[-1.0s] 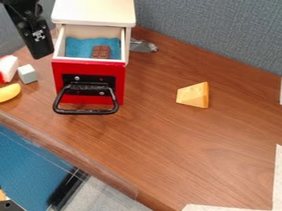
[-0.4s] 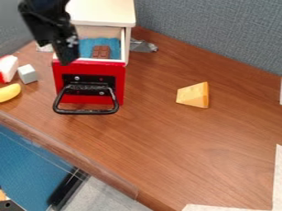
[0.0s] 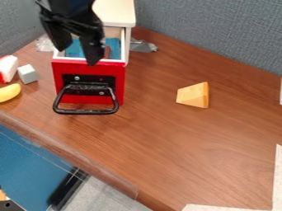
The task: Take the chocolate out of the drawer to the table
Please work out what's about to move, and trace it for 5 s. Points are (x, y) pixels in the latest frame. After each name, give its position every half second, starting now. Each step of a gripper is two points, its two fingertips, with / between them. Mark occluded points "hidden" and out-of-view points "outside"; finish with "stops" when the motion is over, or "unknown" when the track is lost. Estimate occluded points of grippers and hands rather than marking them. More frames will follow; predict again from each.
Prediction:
brown chocolate bar: (101, 54) (101, 54) (101, 54) (101, 54) (101, 54) (100, 53) (99, 53) (98, 52) (98, 47) (102, 48) (121, 75)
black robot gripper: (63, 49)/(94, 64) (71, 48)/(104, 59) (76, 42)/(108, 50) (76, 44)/(108, 51) (75, 47)/(108, 52) (77, 51)/(108, 55) (79, 55)/(107, 58) (81, 59)/(107, 61) (84, 54)/(109, 57) (90, 52)/(115, 57) (110, 74)/(134, 85)

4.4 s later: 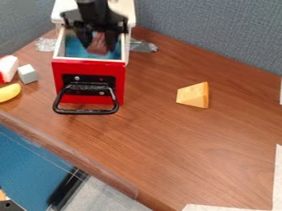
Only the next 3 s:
brown chocolate bar: (99, 43) (117, 70) (136, 96) (153, 129) (163, 152) (162, 157) (162, 159)
black robot gripper: (86, 48)/(111, 51) (106, 70)/(130, 79) (125, 92)/(150, 107) (144, 123)/(167, 141) (154, 147)/(176, 166) (150, 151)/(175, 171) (148, 154)/(174, 174)

